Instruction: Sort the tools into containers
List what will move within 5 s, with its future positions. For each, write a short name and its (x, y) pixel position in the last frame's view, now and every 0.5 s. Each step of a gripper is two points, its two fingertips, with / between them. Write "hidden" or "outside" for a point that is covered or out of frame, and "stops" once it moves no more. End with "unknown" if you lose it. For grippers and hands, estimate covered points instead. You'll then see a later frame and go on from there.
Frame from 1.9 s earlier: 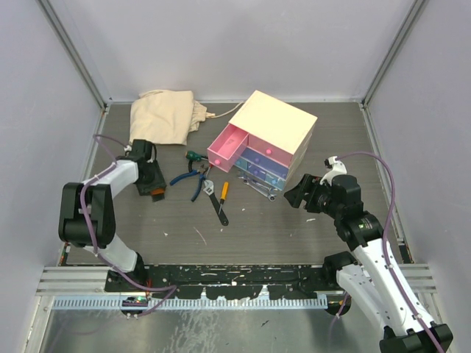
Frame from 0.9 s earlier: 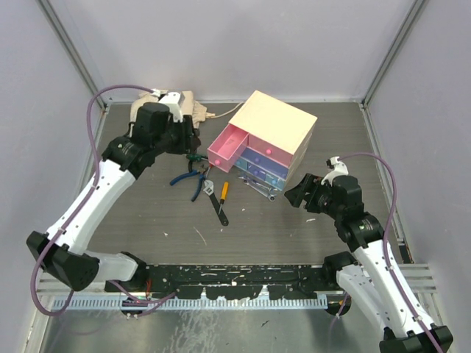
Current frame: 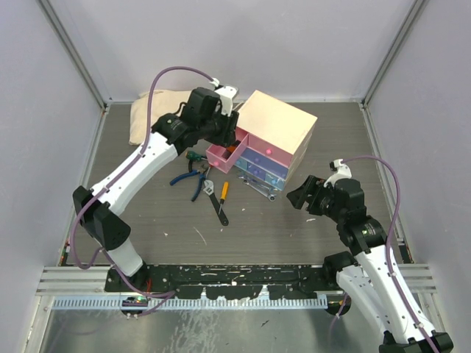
orange and black hex key set: (230, 149) (230, 149) (230, 149) (230, 149) (230, 149) (230, 149) (231, 148) (233, 145) (235, 139) (236, 134) (239, 127)
small pink drawer: (227, 148) (227, 148) (227, 148) (227, 148) (228, 148) (231, 146) (234, 144) (236, 141) (239, 136) (242, 130) (244, 124)
robot's left gripper: (224, 134)/(235, 139) (218, 131)/(233, 138) (191, 154)/(208, 160) (193, 171)/(209, 175) (197, 166)/(213, 169) (209, 166)/(220, 168) (218, 166)/(223, 167) (221, 162)/(225, 163) (223, 156)/(228, 157) (224, 148)/(228, 149) (224, 139)/(229, 141)
robot's right gripper: (288, 194)/(306, 198) (291, 193)/(308, 197) (297, 162)/(318, 165) (284, 113)/(306, 114) (275, 101)/(294, 101) (273, 106)/(290, 105) (273, 106)/(290, 105) (274, 106)/(291, 105) (278, 104)/(294, 103) stops

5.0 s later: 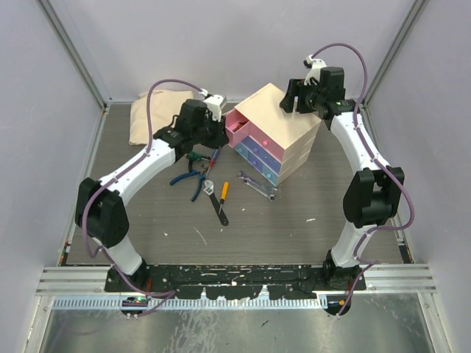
wooden drawer cabinet: (277, 134) (273, 136) (268, 138) stops
wide pink drawer: (283, 131) (277, 134) (272, 137) (269, 138) (269, 138) (269, 138) (269, 138) (271, 138) stops
silver spanner: (259, 190) (256, 193) (253, 196) stops
silver spanner: (258, 183) (255, 185) (252, 188) stops
robot's left gripper: (225, 139)/(229, 140) (231, 130)/(237, 132) (228, 127)/(238, 130) (213, 135)/(228, 141) (222, 145)/(235, 149) (234, 148)/(244, 149) (239, 142)/(248, 144) (246, 150)/(253, 152) (251, 149)/(257, 151) stops
robot's right gripper: (279, 105)/(295, 104) (272, 110)/(288, 107) (267, 111)/(284, 108) (277, 112)/(299, 110) (275, 131)/(294, 129) (271, 134)/(285, 132) (265, 132)/(282, 127) stops

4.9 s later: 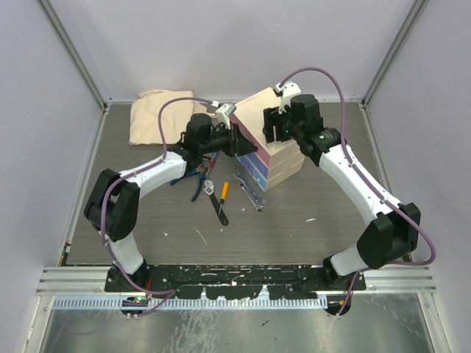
small pink drawer: (249, 118) (248, 118) (246, 121) (243, 123) (241, 125) (241, 125) (243, 124) (250, 117) stops
wide pink drawer: (275, 136) (265, 143) (249, 154) (240, 160) (235, 163) (235, 163) (237, 162) (246, 154) (249, 152) stops
robot's left gripper: (253, 147)/(256, 148) (244, 153)/(247, 154) (230, 164)/(233, 165) (220, 173)/(223, 175) (212, 174)/(223, 180) (185, 178)/(204, 181) (173, 185)/(194, 184) (173, 178)/(194, 176) (175, 175)/(196, 173) (180, 176)/(198, 175) (190, 181)/(203, 180)
robot's right gripper: (265, 131)/(283, 125) (265, 129)/(283, 124) (265, 129)/(283, 123) (265, 130)/(283, 125) (265, 134)/(284, 128) (254, 150)/(277, 138) (251, 147)/(274, 135) (259, 139)/(281, 128) (262, 134)/(285, 124) (277, 150)/(302, 142) (283, 182)/(305, 179)

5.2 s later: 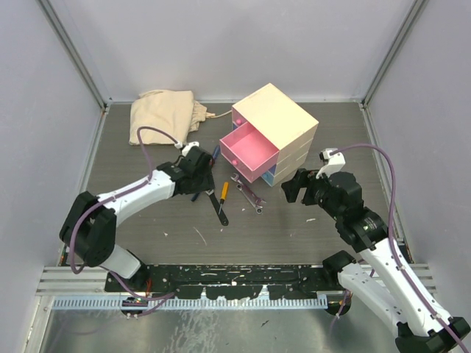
black-handled adjustable wrench: (216, 202) (216, 202) (214, 203) (211, 207) (206, 217) (204, 221) (204, 221) (204, 221) (204, 222) (208, 224) (209, 225)
robot's left gripper: (198, 188)/(211, 185) (202, 196)/(215, 192) (206, 195)/(218, 191) (205, 197)/(210, 196) (201, 209)/(206, 208) (202, 208)/(208, 206) (196, 205)/(212, 201) (197, 208)/(215, 204) (197, 206)/(211, 204) (199, 208)/(210, 206) (200, 211)/(211, 208)
robot's right gripper: (283, 184)/(305, 182) (284, 188)/(306, 186) (284, 189)/(306, 187) (283, 189)/(306, 188) (278, 190)/(299, 188) (267, 210)/(281, 211) (263, 213)/(276, 216) (263, 213)/(276, 216) (264, 214)/(276, 218) (261, 217)/(274, 220) (237, 236)/(252, 235)

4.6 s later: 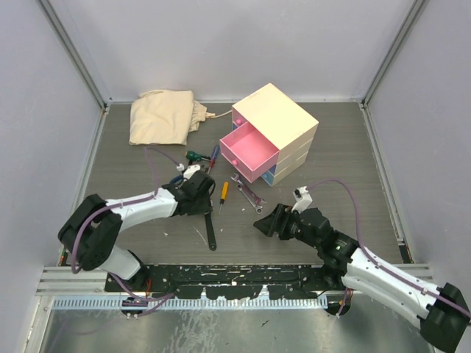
black-handled adjustable wrench: (209, 224) (209, 225) (209, 225) (209, 225) (211, 224) (214, 226) (216, 228) (216, 228) (216, 227) (215, 231) (219, 231)
robot's left gripper: (200, 210)/(210, 208) (197, 212)/(212, 207) (198, 205)/(217, 199) (198, 210)/(215, 205) (201, 209)/(212, 206) (203, 213)/(211, 211) (198, 211)/(217, 204) (198, 214)/(216, 204) (201, 212)/(211, 207) (201, 215)/(211, 209) (205, 212)/(215, 206)
robot's right gripper: (255, 224)/(268, 225) (236, 235)/(250, 234) (243, 228)/(256, 228) (247, 229)/(261, 230) (247, 229)/(261, 230) (238, 234)/(253, 233) (230, 229)/(244, 228) (240, 229)/(254, 228) (241, 230)/(256, 230) (241, 231)/(256, 230) (228, 231)/(243, 228)

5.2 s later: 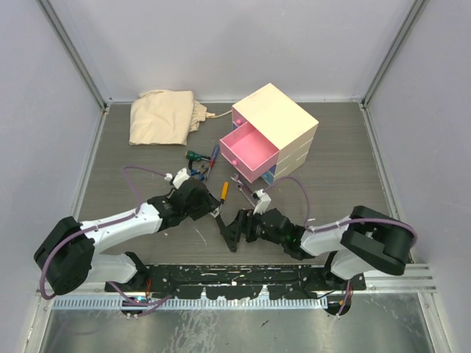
black-handled adjustable wrench: (224, 229) (222, 230) (224, 231) (230, 227) (237, 212) (238, 174) (238, 149) (241, 143) (242, 146) (239, 148) (232, 149)
orange screwdriver: (223, 197) (229, 195) (238, 192) stops
robot's left gripper: (208, 209)/(218, 203) (215, 204)/(216, 204) (204, 206)/(213, 200) (195, 200)/(212, 192) (197, 184)/(216, 181) (211, 169)/(226, 169) (232, 167)/(240, 169) (244, 165)/(246, 165) (244, 168)/(244, 168) (237, 160)/(238, 160) (225, 163)/(226, 163)
robot's right gripper: (221, 231)/(235, 228) (218, 233)/(222, 232) (222, 233)/(223, 232) (228, 229)/(229, 229) (235, 214)/(236, 213) (236, 172)/(238, 172) (235, 151)/(235, 151) (238, 145)/(238, 145) (249, 146)/(250, 147) (269, 157)/(276, 158) (288, 168)/(303, 171)

